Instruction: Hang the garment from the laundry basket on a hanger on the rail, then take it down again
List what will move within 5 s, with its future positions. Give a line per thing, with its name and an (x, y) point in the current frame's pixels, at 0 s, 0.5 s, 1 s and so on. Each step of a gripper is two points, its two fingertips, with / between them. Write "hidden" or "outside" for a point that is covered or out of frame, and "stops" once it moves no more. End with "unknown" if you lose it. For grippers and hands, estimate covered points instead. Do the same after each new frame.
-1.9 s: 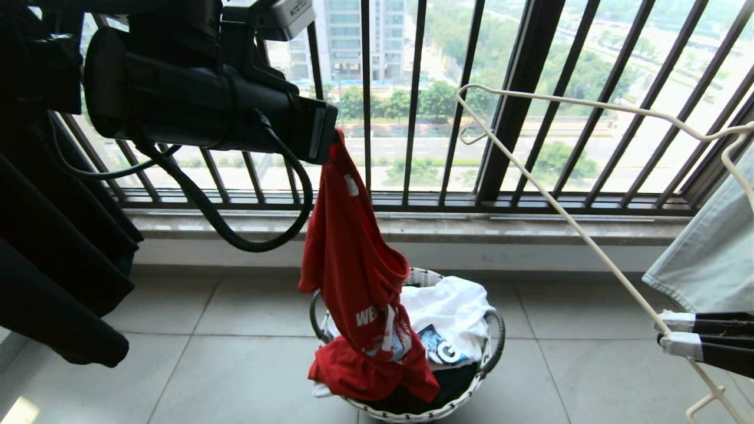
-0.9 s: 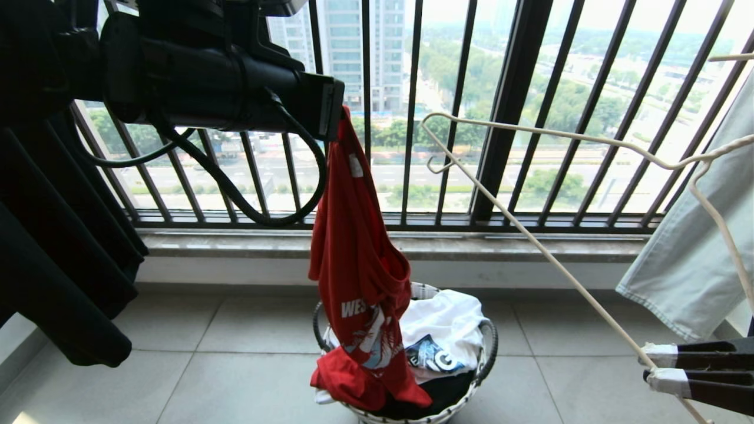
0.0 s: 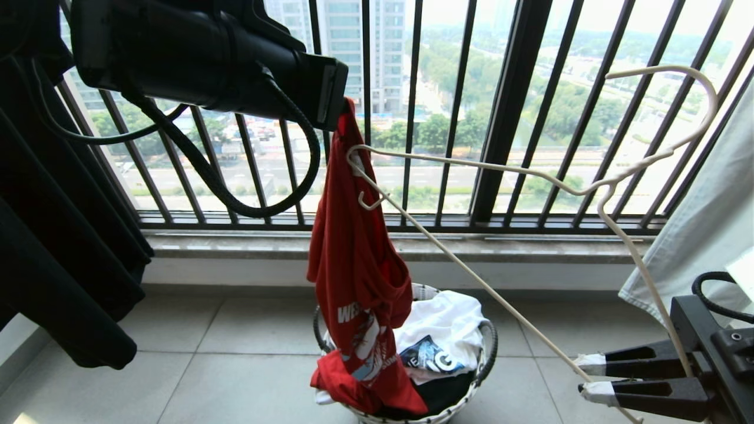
red T-shirt: (359, 286) (362, 299) (361, 305) (367, 302) (379, 296) (384, 290) (381, 283) (375, 280) (371, 284) (375, 287) (379, 291)
cream wire hanger: (565, 236) (550, 254) (548, 259) (550, 266) (537, 268) (510, 263) (478, 259) (446, 258) (424, 255) stops
robot's left gripper: (349, 100)/(352, 100) (348, 122)/(351, 123) (342, 134)/(344, 135) (364, 145)/(367, 146) (406, 142)/(409, 143) (429, 132)/(432, 133) (424, 132)/(427, 133) (413, 134)/(415, 135) (432, 159)/(434, 160) (456, 184)/(459, 186) (449, 180)/(451, 182)
robot's right gripper: (586, 382)/(581, 366) (575, 394)/(570, 378) (573, 384)/(570, 369) (579, 390)/(576, 376) (575, 390)/(572, 375) (537, 366)/(535, 354) (505, 348)/(504, 337) (481, 342)/(480, 332) (454, 332)/(454, 322) stops

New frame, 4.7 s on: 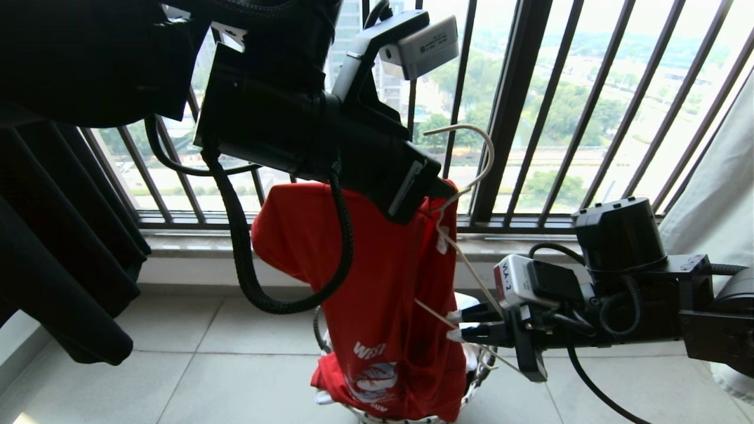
red T-shirt: (377, 289) (379, 292) (379, 298) (372, 303) (373, 300) (376, 300) (370, 311) (365, 322) (369, 323) (372, 325) (375, 326)
cream wire hanger: (419, 256) (423, 258) (422, 261) (423, 263) (428, 257) (434, 258) (434, 273) (434, 287) (443, 291) (452, 296) (460, 300)
robot's left gripper: (455, 184)/(457, 186) (445, 182)/(448, 184) (442, 199)/(444, 201) (437, 187)/(466, 220) (403, 147)/(451, 194) (328, 107)/(355, 121) (269, 160)/(271, 162) (242, 216)/(242, 219) (258, 226)/(258, 265) (287, 218)/(284, 275) (315, 221)/(310, 279)
robot's right gripper: (450, 331)/(450, 321) (454, 332)/(454, 321) (454, 334)/(454, 323) (456, 336)/(456, 325) (460, 332)/(459, 322) (468, 328)/(467, 317) (478, 345)/(476, 333) (488, 373)/(485, 360) (498, 391)/(494, 377) (505, 396)/(500, 381) (516, 395)/(511, 380)

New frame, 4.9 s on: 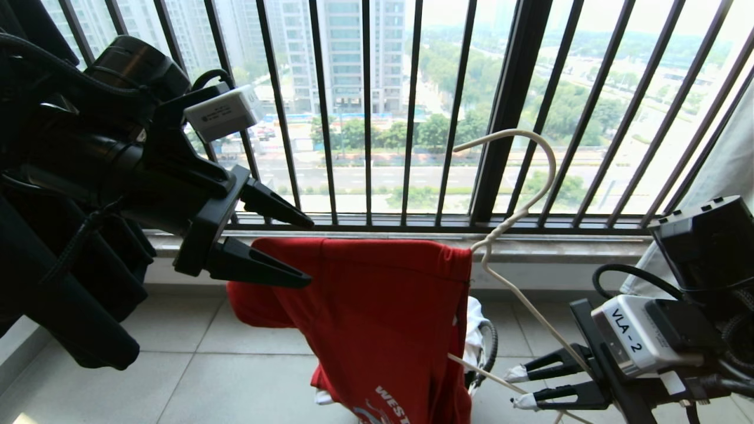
red T-shirt: (375, 326) (375, 325) (378, 326) (379, 318) (381, 318) (382, 318) (382, 317) (382, 314) (381, 313) (373, 313) (370, 309)
cream wire hanger: (459, 300) (462, 298) (465, 298) (469, 290) (472, 291) (472, 291) (472, 290) (471, 287) (472, 286) (461, 284) (441, 257)
robot's left gripper: (313, 220)/(308, 278) (330, 232)/(324, 290) (339, 239)/(334, 298) (342, 229)/(339, 285) (324, 196)/(327, 236) (287, 167)/(309, 165) (258, 167)/(277, 171) (239, 176)/(256, 211) (229, 185)/(239, 248) (264, 179)/(268, 248) (248, 171)/(253, 231)
robot's right gripper: (515, 395)/(510, 380) (518, 397)/(514, 381) (520, 383)/(516, 368) (520, 381)/(516, 366) (520, 384)/(516, 369) (519, 385)/(515, 370) (519, 384)/(515, 369) (518, 382)/(514, 367) (518, 382)/(514, 367) (513, 376)/(509, 361) (493, 321)/(490, 309)

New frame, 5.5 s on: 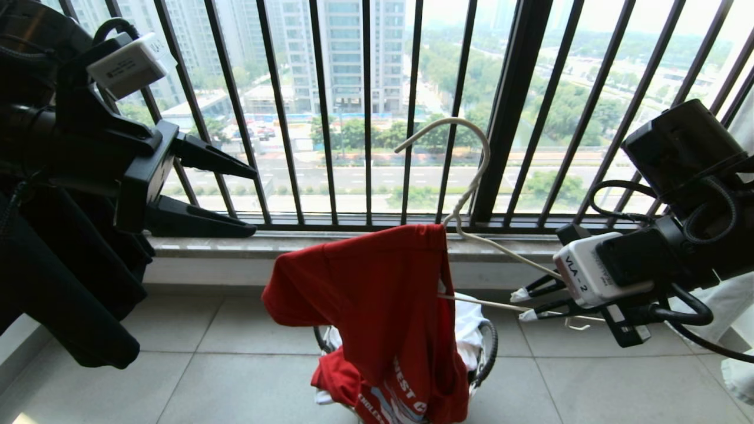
red T-shirt: (381, 322) (389, 324) (392, 324) (392, 330) (392, 333) (383, 324) (376, 316) (374, 310) stops
cream wire hanger: (445, 256) (480, 254) (516, 243) (531, 252) (537, 259) (543, 239) (548, 223) (547, 215) (546, 205) (544, 203) (544, 219)
robot's left gripper: (254, 170)/(251, 226) (281, 211)/(270, 274) (301, 222)/(287, 287) (325, 229)/(308, 299) (327, 231)/(307, 305) (324, 231)/(301, 311) (320, 220)/(292, 306) (320, 209)/(284, 300) (329, 203)/(296, 290) (324, 219)/(308, 262) (318, 236)/(313, 248)
robot's right gripper: (519, 309)/(514, 298) (546, 311)/(541, 299) (574, 317)/(567, 304) (584, 331)/(576, 316) (588, 337)/(580, 322) (586, 328)/(579, 313) (584, 314)/(577, 299) (584, 312)/(577, 297) (584, 305)/(577, 289) stops

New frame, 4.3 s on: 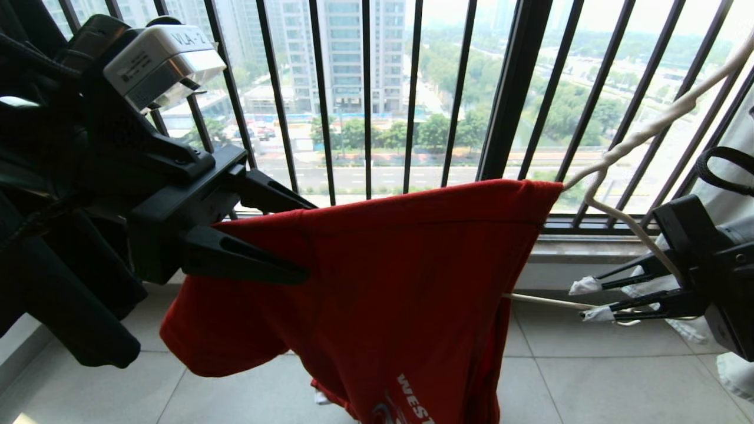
red T-shirt: (377, 300) (378, 305) (379, 309) (372, 312) (342, 318) (331, 320) (330, 318) (327, 315) (323, 313) (317, 302) (313, 298)
cream wire hanger: (544, 198) (544, 214) (544, 230) (532, 253) (444, 296) (406, 310) (404, 304) (400, 298) (396, 293) (382, 275) (379, 267)
robot's left gripper: (326, 214)/(304, 272) (318, 233)/(314, 245) (317, 238)/(312, 250) (312, 239)/(308, 251) (291, 207)/(286, 213) (298, 206)/(295, 211) (299, 202)/(295, 207) (295, 197)/(292, 202) (290, 194)/(286, 198) (278, 180)/(274, 184) (261, 166)/(256, 170)
robot's right gripper: (582, 303)/(576, 288) (581, 301)/(575, 285) (583, 306)/(572, 280) (596, 337)/(560, 251) (605, 335)/(565, 232) (613, 346)/(567, 239) (595, 351)/(547, 251) (560, 346)/(520, 263) (568, 304)/(558, 283) (569, 313)/(568, 312) (543, 320)/(542, 319)

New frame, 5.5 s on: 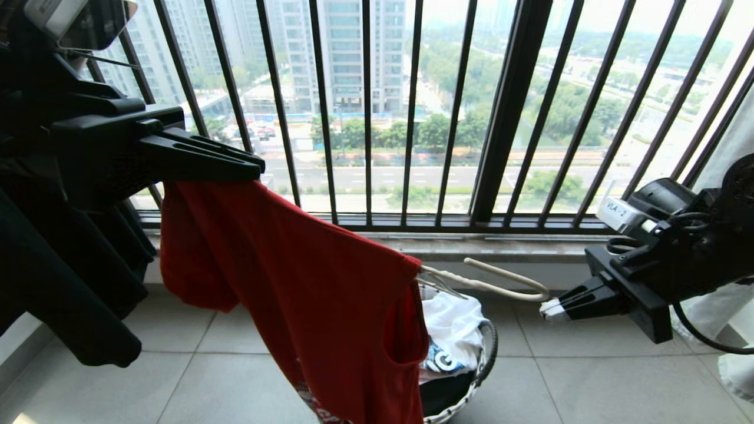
red T-shirt: (310, 294) (300, 287) (293, 281) (286, 277) (280, 274) (276, 272) (275, 269) (278, 265) (280, 262) (283, 257) (291, 252)
cream wire hanger: (379, 261) (375, 252) (370, 244) (363, 237) (358, 231) (354, 224) (353, 213) (357, 196) (359, 181) (359, 176) (359, 171)
robot's left gripper: (256, 161)/(252, 165) (245, 146)/(240, 150) (236, 138)/(230, 142) (224, 131)/(218, 135) (213, 125)/(207, 128) (206, 117)/(199, 121) (204, 117)/(197, 120) (207, 124)/(200, 127) (208, 130)/(201, 133) (225, 134)/(198, 152) (224, 129)/(180, 157)
robot's right gripper: (545, 313)/(544, 312) (489, 305)/(480, 274) (470, 305)/(459, 259) (461, 302)/(454, 260) (432, 279)/(436, 243) (416, 278)/(425, 238) (409, 269)/(419, 238) (419, 261)/(421, 254) (421, 262)/(423, 255) (418, 266)/(420, 259) (423, 273)/(424, 267)

